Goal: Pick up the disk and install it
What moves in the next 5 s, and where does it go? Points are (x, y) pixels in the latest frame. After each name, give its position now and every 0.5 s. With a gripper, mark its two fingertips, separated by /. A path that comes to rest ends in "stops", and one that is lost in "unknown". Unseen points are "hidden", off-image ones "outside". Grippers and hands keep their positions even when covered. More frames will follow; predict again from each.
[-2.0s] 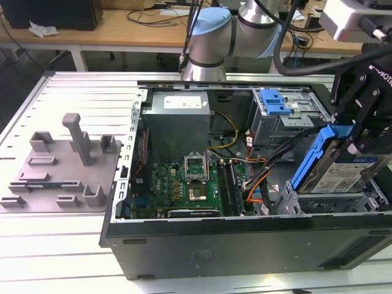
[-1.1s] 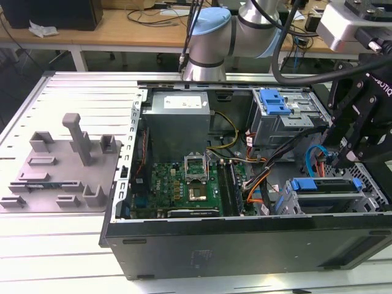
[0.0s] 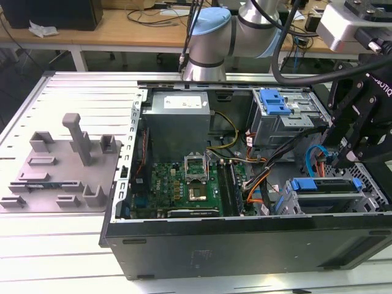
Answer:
gripper: (330, 144)/(341, 164) (330, 144)/(341, 165) (328, 141)/(338, 161) (319, 127)/(329, 144) (327, 118)/(337, 133) (333, 120)/(344, 135) (338, 125)/(350, 139) (341, 124)/(353, 138) (352, 121)/(364, 135) (350, 124)/(361, 138) (349, 126)/(360, 139)

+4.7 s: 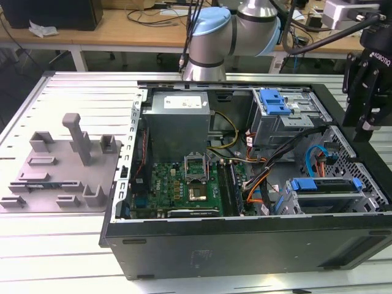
gripper: (350, 125)/(360, 139) (347, 124)/(357, 137) (341, 122)/(350, 133) (338, 126)/(345, 138) (336, 127)/(343, 137) (333, 127)/(339, 137) (331, 131)/(338, 141) (330, 133)/(337, 143) (330, 135)/(337, 144) (331, 137)/(338, 147) (332, 139)/(340, 148)

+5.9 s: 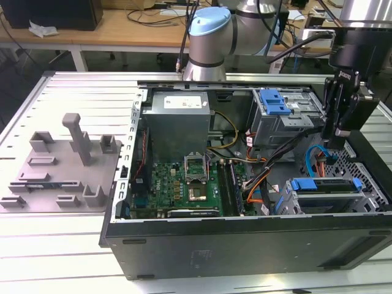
gripper: (330, 138)/(337, 147) (330, 140)/(335, 146) (330, 140)/(335, 146) (332, 142)/(334, 144) (332, 143)/(334, 144) (333, 143)/(334, 145) (337, 144)/(338, 146) (339, 145)/(340, 147) (341, 149)/(343, 151) (343, 155)/(345, 157) (343, 157)/(344, 159)

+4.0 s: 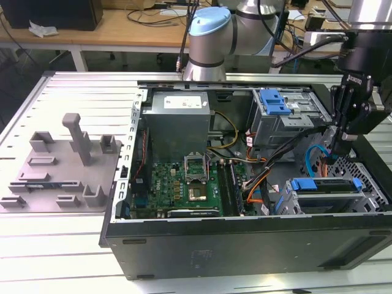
gripper: (341, 149)/(343, 151) (343, 155)/(345, 157) (343, 157)/(344, 159) (344, 160)/(345, 162) (344, 161)/(346, 164) (344, 161)/(346, 164) (345, 164)/(347, 166) (346, 165)/(348, 168) (349, 169)/(351, 172) stops

